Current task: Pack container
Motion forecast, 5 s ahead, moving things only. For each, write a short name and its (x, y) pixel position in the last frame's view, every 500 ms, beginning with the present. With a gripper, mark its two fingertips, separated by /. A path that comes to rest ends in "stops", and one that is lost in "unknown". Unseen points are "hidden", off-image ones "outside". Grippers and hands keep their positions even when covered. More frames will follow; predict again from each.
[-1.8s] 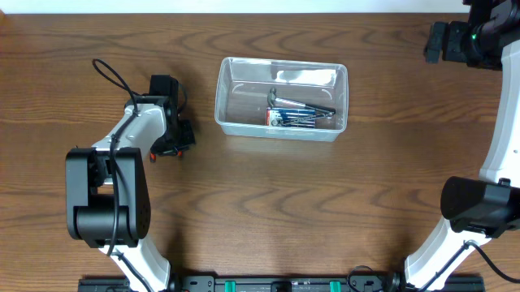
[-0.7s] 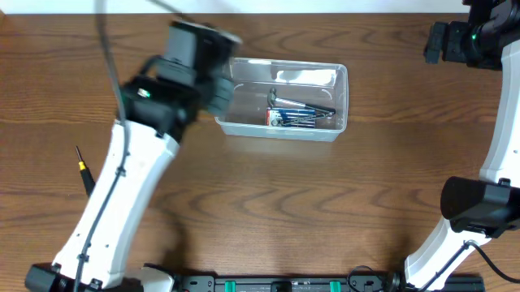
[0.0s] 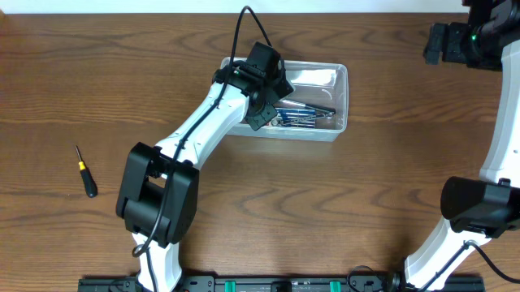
robot's left gripper: (257, 110)/(258, 110) (248, 114)/(248, 114) (239, 109)/(246, 115) (226, 92)/(246, 109) (60, 108)/(116, 100) (54, 183)/(93, 158) (69, 193)/(104, 171) (69, 185)/(105, 167) (77, 183)/(111, 167) (79, 179)/(107, 167) (85, 176)/(101, 169)

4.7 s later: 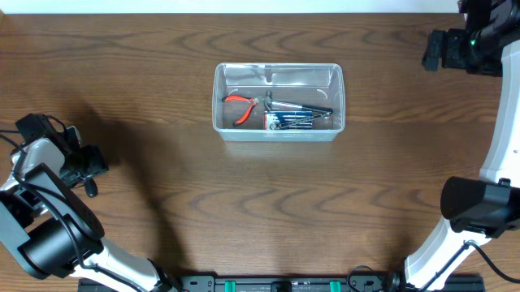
black and yellow screwdriver: (86, 174) (88, 172) (90, 170) (97, 171) (115, 112) hidden (257, 117) (255, 120) stops
robot's left gripper: (82, 178)/(104, 168) (86, 176)/(99, 169) (92, 172)/(93, 171) (99, 172)/(101, 171) (185, 72)/(187, 74) (264, 93)/(265, 94) (261, 105)/(263, 112) (254, 101)/(260, 116) (151, 48)/(194, 65) (97, 89)/(146, 88) (116, 137)/(167, 142)
robot's right gripper: (424, 61)/(472, 65) (424, 62)/(472, 67) (424, 62)/(472, 67) (424, 62)/(472, 66) (424, 62)/(472, 67) (424, 62)/(472, 67) (423, 63)/(472, 67) (423, 63)/(472, 67) (386, 41)/(432, 34) (397, 62)/(446, 57) (411, 100)/(467, 96)

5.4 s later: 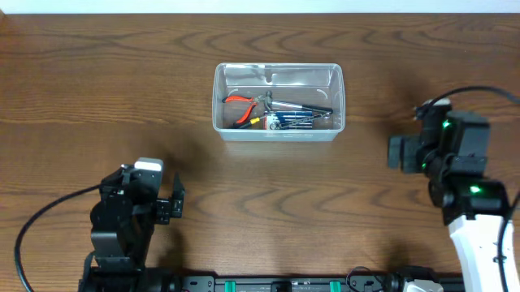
robot's left gripper: (126, 168)/(174, 174) (126, 167)/(173, 174) (126, 167)/(173, 174) (126, 169)/(174, 175) (126, 169)/(174, 175) (126, 169)/(173, 175) (126, 169)/(174, 175) (140, 172)/(187, 179) (154, 158)/(197, 165) (154, 162)/(197, 168) (154, 163)/(197, 168)
robot's right gripper: (389, 140)/(435, 137) (386, 149)/(430, 147) (390, 152)/(437, 150) (403, 163)/(459, 160) (372, 164)/(418, 159) stops

